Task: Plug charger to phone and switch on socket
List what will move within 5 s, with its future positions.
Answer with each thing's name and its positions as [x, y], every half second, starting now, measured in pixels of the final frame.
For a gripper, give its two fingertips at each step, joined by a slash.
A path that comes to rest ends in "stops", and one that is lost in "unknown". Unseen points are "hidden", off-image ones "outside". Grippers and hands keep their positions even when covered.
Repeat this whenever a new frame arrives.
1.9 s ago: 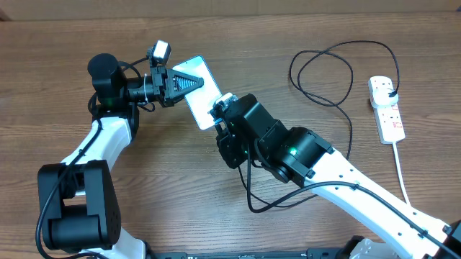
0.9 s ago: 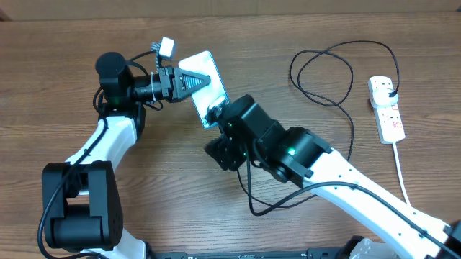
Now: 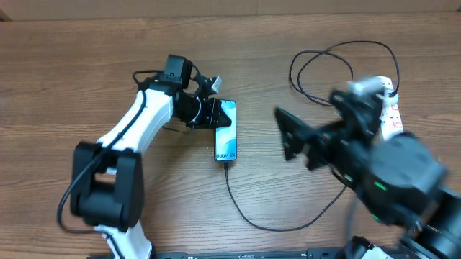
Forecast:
Galaxy smartphone with blue screen: [225, 130] [231, 145] stops
robot's left gripper: [229, 124]/[229, 124] [232, 139]/[237, 138] [228, 136]/[248, 131] [228, 136]/[247, 130] [222, 138]/[244, 133] [222, 138]/[244, 132] [214, 134]/[239, 131] [202, 139]/[229, 136] [127, 117]/[173, 123] [96, 140]/[149, 144] [62, 171]/[122, 170]
robot's right gripper: [275, 109]/[324, 93] [244, 94]/[291, 86] [241, 91]/[288, 83] [240, 99]/[285, 89] [238, 101]/[283, 90] [238, 100]/[283, 90] [238, 100]/[283, 90] [271, 112]/[271, 112] [413, 107]/[413, 107] [408, 122]/[408, 122] [403, 110]/[403, 110]

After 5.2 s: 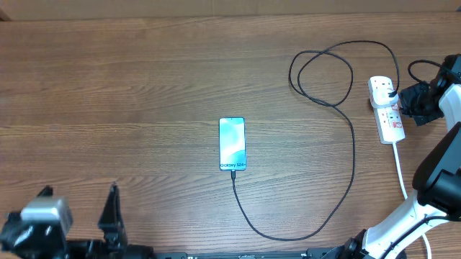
robot's left gripper: [53, 189]/[115, 187] [65, 231]/[122, 230] [65, 232]/[123, 231] [65, 232]/[123, 231] [65, 232]/[122, 231] outside outside outside [102, 151]/[148, 153] [128, 148]/[166, 151] [129, 151]/[167, 153]
robot's right gripper: [403, 107]/[403, 107] [397, 106]/[397, 106] [396, 106]/[396, 106] [392, 107]/[392, 107] [389, 108]/[389, 108] outside outside outside outside outside outside

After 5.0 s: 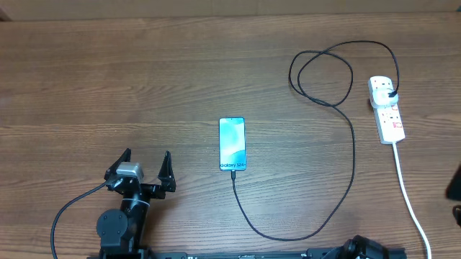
robot's right gripper: outside [443, 125]/outside [381, 106]/[415, 119] [327, 137]/[360, 133] [335, 142]/[367, 144] [334, 144]/[370, 143] stops

